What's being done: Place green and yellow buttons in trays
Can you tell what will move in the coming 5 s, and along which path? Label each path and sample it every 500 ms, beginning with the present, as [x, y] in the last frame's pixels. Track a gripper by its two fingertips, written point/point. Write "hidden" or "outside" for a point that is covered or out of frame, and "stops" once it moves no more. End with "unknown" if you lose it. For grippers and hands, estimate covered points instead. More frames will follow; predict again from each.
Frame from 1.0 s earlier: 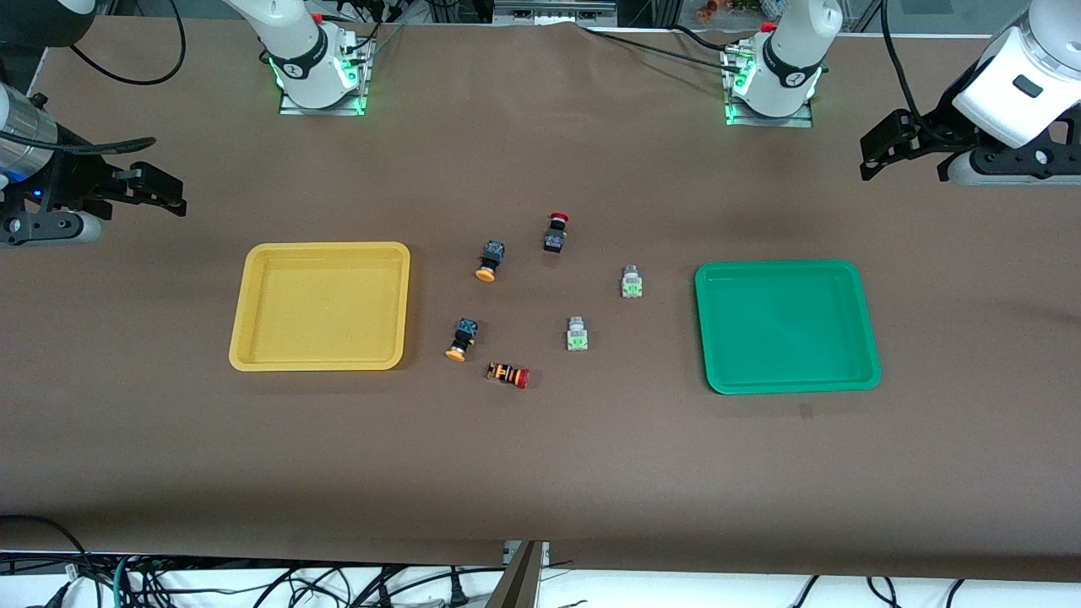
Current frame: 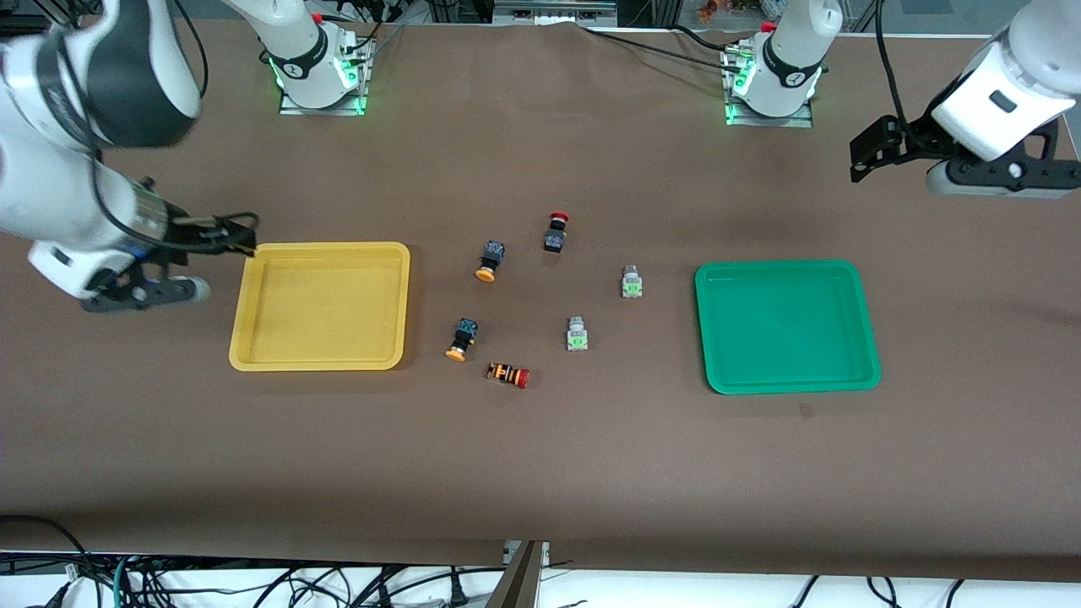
yellow button with black body: [461, 339] [461, 339] [461, 339] [448, 340] [435, 341] hidden hidden hidden hidden [299, 306] [299, 306]
green and white button: [632, 282] hidden hidden hidden hidden hidden hidden [741, 324] stops
robot's left gripper: [850, 178]/[921, 182] [725, 239]/[781, 251] [616, 282]/[662, 294] [606, 279]/[648, 287] [623, 279]/[641, 282] [677, 279]/[698, 286] [728, 316]/[752, 329] [638, 299]/[682, 321] [562, 324]/[606, 331] [555, 337]/[594, 340] [567, 339]/[587, 340]
robot's right gripper: [191, 260]/[252, 253] [316, 310]/[368, 312] [405, 324]/[449, 338] [436, 329]/[475, 346] [454, 336]/[473, 343] [343, 325]/[366, 328] [291, 305]/[312, 306] [335, 294]/[380, 299] [448, 269]/[489, 281] [476, 259]/[511, 270] [474, 266]/[491, 271]

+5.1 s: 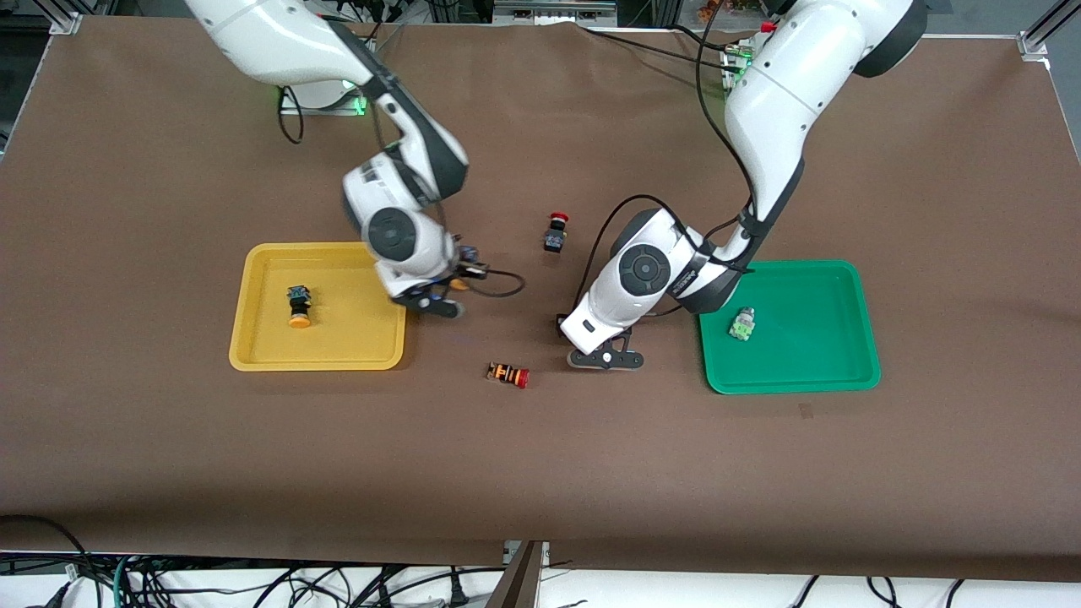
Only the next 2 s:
yellow button with black body: [463, 269] [361, 289] [367, 299] stops
robot's left gripper: [572, 336]/[591, 337] [662, 327]/[683, 335] [770, 349]/[788, 362] [761, 341]/[805, 372] [838, 258]/[906, 284]
robot's right gripper: [454, 269]/[472, 273] [345, 298]/[364, 299] [280, 314]/[328, 313] [163, 253]/[223, 249] [111, 214]/[181, 209]

